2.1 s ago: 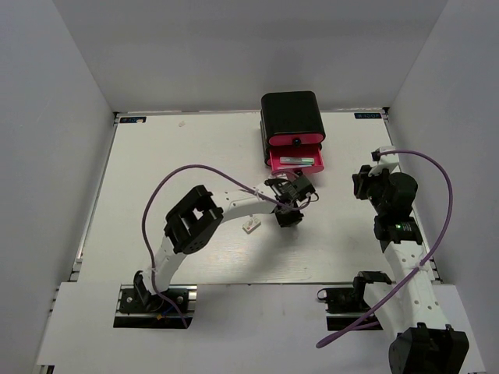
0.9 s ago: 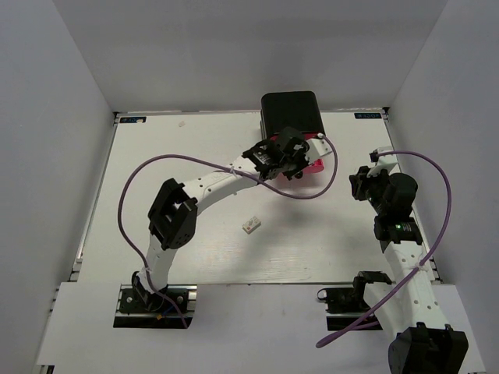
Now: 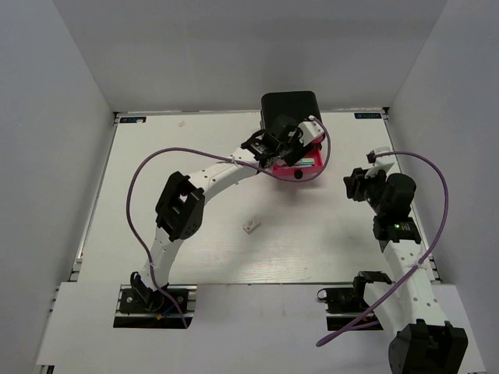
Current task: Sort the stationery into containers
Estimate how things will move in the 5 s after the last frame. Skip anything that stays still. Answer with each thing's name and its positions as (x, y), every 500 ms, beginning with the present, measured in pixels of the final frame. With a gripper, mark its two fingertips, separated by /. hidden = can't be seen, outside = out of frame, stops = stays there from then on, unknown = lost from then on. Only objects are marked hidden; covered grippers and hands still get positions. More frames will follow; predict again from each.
pink middle drawer: (296, 161) (296, 161) (296, 161) (296, 160) (296, 159) (295, 154) (294, 149) stops
robot's left gripper: (288, 139)/(298, 153) (246, 151)/(269, 167) (197, 207)/(221, 214) (193, 207)/(217, 213) (193, 207)/(217, 213) (194, 207)/(218, 213) (195, 208)/(219, 214) (195, 208)/(219, 214) (207, 206)/(230, 213) (274, 191)/(275, 191) (282, 179)/(290, 173)
robot's right gripper: (345, 177)/(356, 175) (320, 195)/(327, 190) (293, 195)/(302, 193) (292, 180)/(301, 182) (295, 173)/(300, 174) (294, 167)/(299, 168) (292, 156)/(297, 157) (291, 151)/(296, 153) (294, 163)/(305, 164) (334, 162)/(335, 162) (352, 161)/(356, 162)

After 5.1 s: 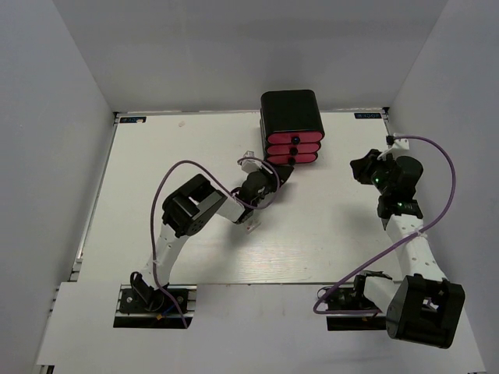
pink bottom drawer: (292, 157) (292, 157) (292, 157) (290, 160) (288, 165) stops
robot's left gripper: (285, 174)/(292, 167) (284, 168)/(291, 160) (286, 164)/(293, 157) (287, 165)/(291, 160) (283, 178)/(289, 173) (280, 187)/(290, 180) (260, 195)/(269, 199) (241, 217)/(251, 226) (242, 223)/(256, 235) (246, 222)/(251, 227) (273, 173)/(278, 178)

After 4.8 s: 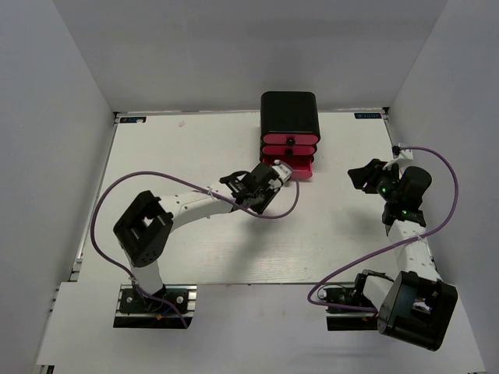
robot's left gripper: (257, 200)/(263, 205) (279, 164)/(283, 171) (278, 157)/(281, 164) (275, 160)/(278, 166) (270, 152)/(278, 164) (245, 170)/(245, 170) (202, 202)/(225, 215) (203, 207)/(226, 219) stops
robot's right gripper: (350, 170)/(359, 171) (350, 170)/(360, 170) (352, 169)/(362, 170) (354, 169)/(364, 170) (354, 170)/(363, 171) (324, 184)/(325, 183) (288, 190)/(301, 188) (282, 182)/(291, 183) (287, 178)/(290, 179) (288, 168)/(291, 168) (288, 164)/(291, 164)

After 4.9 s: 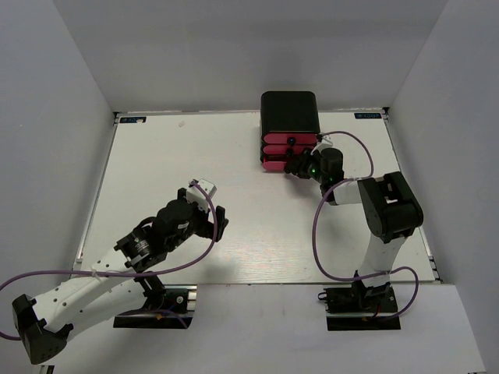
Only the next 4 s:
pink bottom drawer: (288, 162) (288, 162) (288, 162) (288, 160) (289, 156) (290, 152) stops
robot's right gripper: (288, 163)/(291, 163) (288, 166)/(296, 167) (286, 169)/(294, 171) (286, 165)/(291, 167) (288, 162)/(293, 164) (290, 156)/(294, 157) (286, 158)/(298, 161) (306, 169)/(325, 166) (325, 188)/(349, 180)

